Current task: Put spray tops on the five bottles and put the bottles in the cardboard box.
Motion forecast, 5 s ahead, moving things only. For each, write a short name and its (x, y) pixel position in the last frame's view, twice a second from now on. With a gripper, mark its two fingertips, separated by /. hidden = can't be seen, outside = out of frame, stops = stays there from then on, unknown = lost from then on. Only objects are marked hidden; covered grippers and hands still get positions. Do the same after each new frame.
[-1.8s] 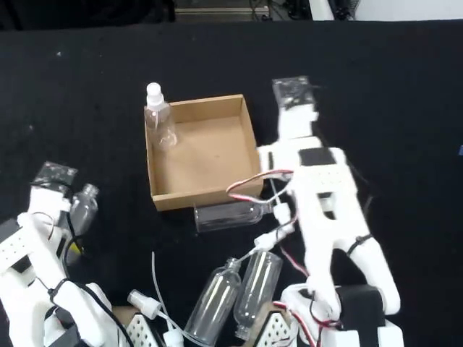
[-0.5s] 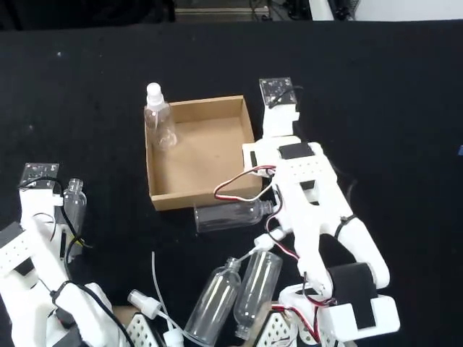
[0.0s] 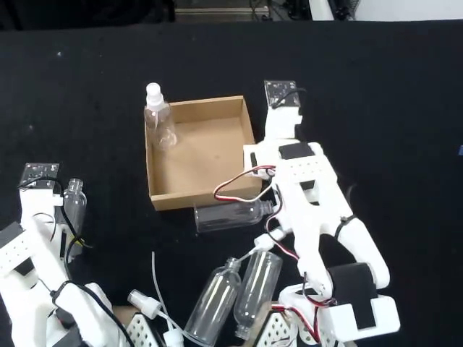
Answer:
clear plastic bottle: (72, 217) (72, 217) (69, 219) (67, 222) (64, 222) (61, 221) (31, 232) (9, 269) (4, 269) (9, 262) (62, 205)
cardboard box: (203, 153) (193, 153) stops
left gripper: (56, 235)/(80, 240) (56, 235)/(80, 240) (49, 230)/(78, 231) (42, 226)/(76, 223) (43, 223)/(78, 220) (44, 221)/(80, 217) (16, 235)/(49, 229) (0, 273)/(30, 270) (0, 273)/(22, 267) (0, 267)/(23, 260) (42, 194)/(73, 178)
right gripper: (271, 195)/(289, 192) (259, 198)/(278, 194) (262, 196)/(281, 191) (265, 194)/(284, 189) (266, 195)/(285, 190) (267, 196)/(286, 191) (268, 198)/(287, 193) (268, 198)/(287, 193) (268, 198)/(287, 193) (268, 198)/(287, 193) (271, 187)/(291, 178)

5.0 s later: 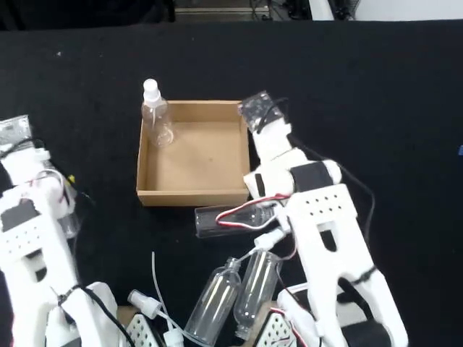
clear plastic bottle: (62, 205) (12, 220) hidden hidden hidden hidden hidden hidden hidden (38, 195) (55, 177)
white spray top with tube: (150, 307) (150, 307) hidden hidden hidden hidden hidden hidden hidden (221, 198) (260, 143)
clear plastic bottle: (213, 304) (213, 304) (213, 304) (213, 304) (214, 301) (217, 289) (218, 281) (217, 278) stops
white spray top with tube: (169, 322) (169, 322) (169, 322) (169, 322) (170, 321) (179, 319) (184, 318) stops
left gripper: (42, 194)/(73, 178) (0, 213)/(4, 194) outside outside outside outside outside outside outside (6, 177)/(30, 161) (29, 161)/(59, 146)
right gripper: (271, 187)/(291, 178) (190, 242)/(204, 220) (177, 269)/(189, 246) (164, 296)/(174, 272) (154, 317)/(163, 293) (158, 314)/(165, 295) (160, 310)/(166, 294) (159, 305)/(165, 289) (180, 260)/(194, 242) (205, 205)/(230, 185) (243, 142)/(273, 129)

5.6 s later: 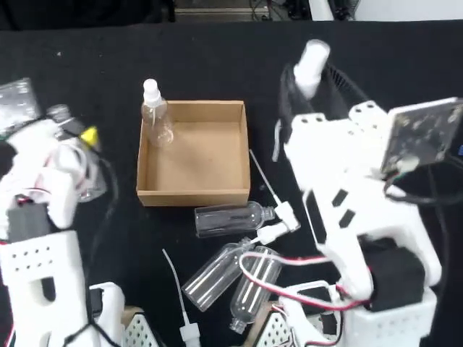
clear plastic bottle: (77, 155) (91, 155) (68, 157) (50, 149) (97, 151) (142, 151) (140, 150) (152, 153) (149, 152) (156, 152) (175, 159)
white spray top with tube: (307, 76) (310, 49) (313, 39) (312, 39) (316, 40) (317, 38) (314, 35) (299, 37) (272, 41) (254, 40) (241, 34)
left gripper: (56, 142)/(94, 128) (74, 145)/(115, 137) (46, 147)/(90, 134) (28, 140)/(74, 123) (78, 139)/(122, 133) (126, 138)/(169, 141) (124, 137)/(167, 139) (136, 138)/(181, 144) (133, 136)/(177, 140) (140, 136)/(183, 140) (160, 143)/(201, 151)
right gripper: (287, 67)/(324, 62) (292, 38)/(328, 35) (294, 27)/(333, 25) (292, 27)/(331, 25) (296, 29)/(334, 28) (296, 27)/(335, 27) (292, 23)/(333, 23) (277, 27)/(318, 26) (250, 32)/(291, 30) (231, 32)/(273, 30) (218, 26)/(261, 21)

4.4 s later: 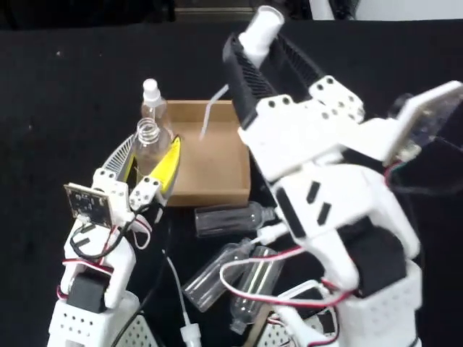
clear plastic bottle: (152, 150) (172, 159) (185, 159) (185, 159) (185, 160) (184, 161) (184, 160) (185, 160) (185, 160) (184, 159) (176, 153)
white spray top with tube: (255, 43) (246, 30) (219, 48) (220, 53) (184, 65) (182, 111) (178, 137) (179, 136) (179, 136) (178, 135) (168, 130)
left gripper: (135, 134)/(179, 137) (158, 144)/(199, 151) (171, 140)/(211, 150) (171, 140)/(212, 150) (171, 141)/(212, 150) (169, 142)/(211, 150) (169, 141)/(211, 150) (170, 141)/(212, 150) (170, 141)/(212, 150) (168, 140)/(210, 148) (158, 135)/(202, 140)
right gripper: (233, 35)/(275, 33) (223, 22)/(266, 19) (197, 41)/(238, 31) (198, 46)/(239, 35) (163, 61)/(198, 48) (158, 107)/(187, 84) (177, 112)/(200, 83) (282, 118)/(311, 113) (302, 150)/(325, 148) (298, 159)/(321, 158) (296, 160)/(319, 160)

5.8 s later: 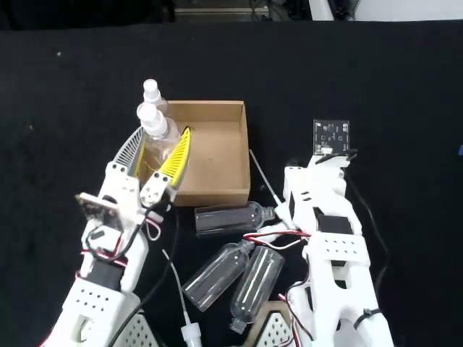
clear plastic bottle: (163, 145) (173, 150) (166, 139) (165, 139) (141, 132) (55, 123) (8, 152) hidden hidden hidden hidden
white spray top with tube: (153, 121) (171, 120) (163, 108) (162, 108) (130, 109) (33, 91) hidden hidden hidden hidden hidden
left gripper: (143, 127)/(188, 127) (160, 132)/(196, 136) (153, 123)/(188, 124) (152, 124)/(186, 124) (120, 118)/(163, 116) (32, 111)/(70, 98) (2, 135)/(15, 115) (0, 155)/(5, 132) (0, 174)/(2, 147) (0, 187)/(0, 158) (0, 185)/(0, 154)

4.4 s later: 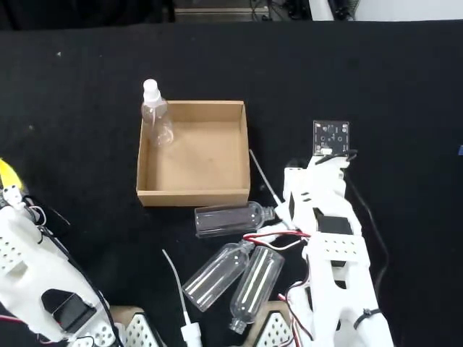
clear plastic bottle: hidden hidden hidden hidden hidden hidden (52, 136) (109, 123) (151, 132) (153, 136) (154, 135)
white spray top with tube: hidden hidden hidden hidden hidden hidden (39, 115) (98, 98) (145, 106) (150, 110) (150, 109)
left gripper: (0, 188)/(0, 158) (0, 185)/(0, 154) (0, 182)/(0, 151) (0, 182)/(0, 150) (0, 185)/(0, 156) (0, 167)/(8, 142) (31, 117)/(64, 100) (87, 100)/(128, 93) (135, 108)/(173, 108) (140, 112)/(176, 113) (141, 111)/(176, 112)

